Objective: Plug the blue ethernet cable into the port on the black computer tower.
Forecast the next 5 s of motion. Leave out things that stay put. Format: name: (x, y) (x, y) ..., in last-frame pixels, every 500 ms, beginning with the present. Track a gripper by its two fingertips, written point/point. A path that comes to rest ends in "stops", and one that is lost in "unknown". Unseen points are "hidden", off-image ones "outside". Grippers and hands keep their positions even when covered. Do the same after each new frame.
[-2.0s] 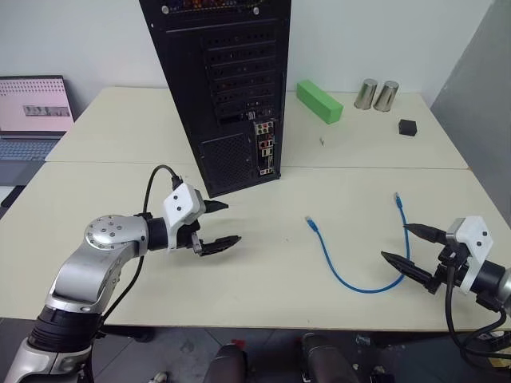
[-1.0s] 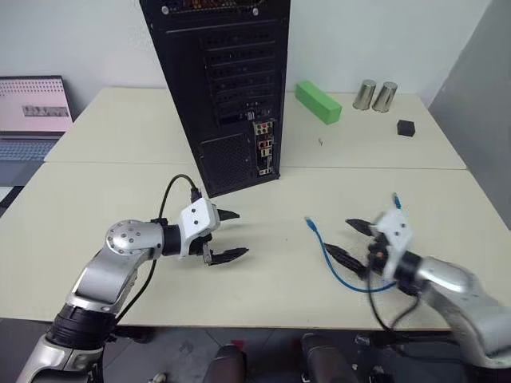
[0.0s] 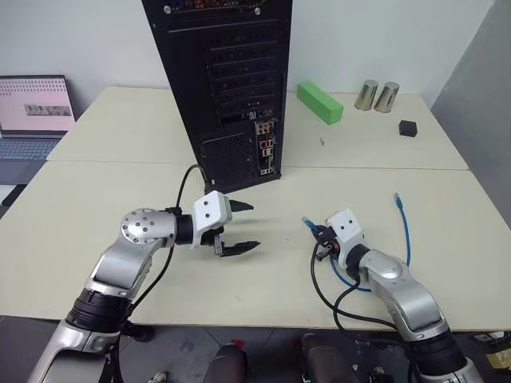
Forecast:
blue ethernet cable: (365, 253) (356, 250) (351, 252) (351, 252) (351, 255) (353, 253) (355, 250) (357, 247) (356, 247) (356, 247) (356, 239)
left gripper: (254, 207)/(260, 243) (269, 216)/(269, 250) (275, 226)/(271, 256) (275, 238)/(274, 245) (275, 243)/(274, 250) (279, 236)/(276, 245) (284, 226)/(279, 236) (288, 216)/(282, 227) (289, 216)/(282, 228) (289, 215)/(283, 228) (257, 205)/(265, 232)
right gripper: (316, 226)/(311, 230) (294, 229)/(292, 235) (283, 240)/(282, 247) (283, 239)/(283, 247) (287, 242)/(284, 255) (290, 236)/(284, 253) (292, 229)/(283, 245) (292, 224)/(283, 236) (291, 227)/(287, 232) (291, 227)/(287, 232) (295, 211)/(291, 215)

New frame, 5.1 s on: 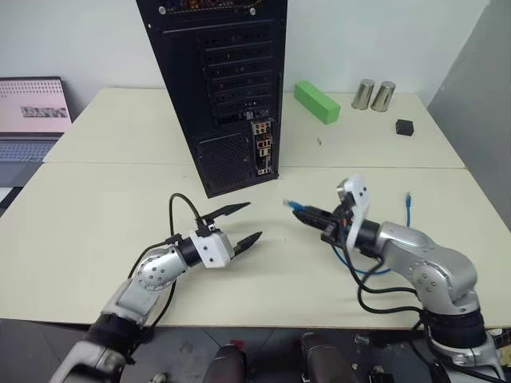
blue ethernet cable: (356, 238) (338, 214) (334, 209) (333, 206) (332, 204) (330, 203) (329, 203) (328, 203) (329, 203) (324, 201) (320, 200)
left gripper: (251, 203)/(262, 232) (203, 185)/(239, 195) stops
right gripper: (296, 207)/(292, 211) (278, 168)/(274, 172) (273, 159)/(269, 163) (270, 155)/(266, 159) (267, 152)/(263, 156) (266, 151)/(262, 155) (264, 149)/(260, 153) (261, 149)/(257, 153) (263, 148)/(259, 152) (257, 146)/(253, 150) (252, 144)/(248, 148)

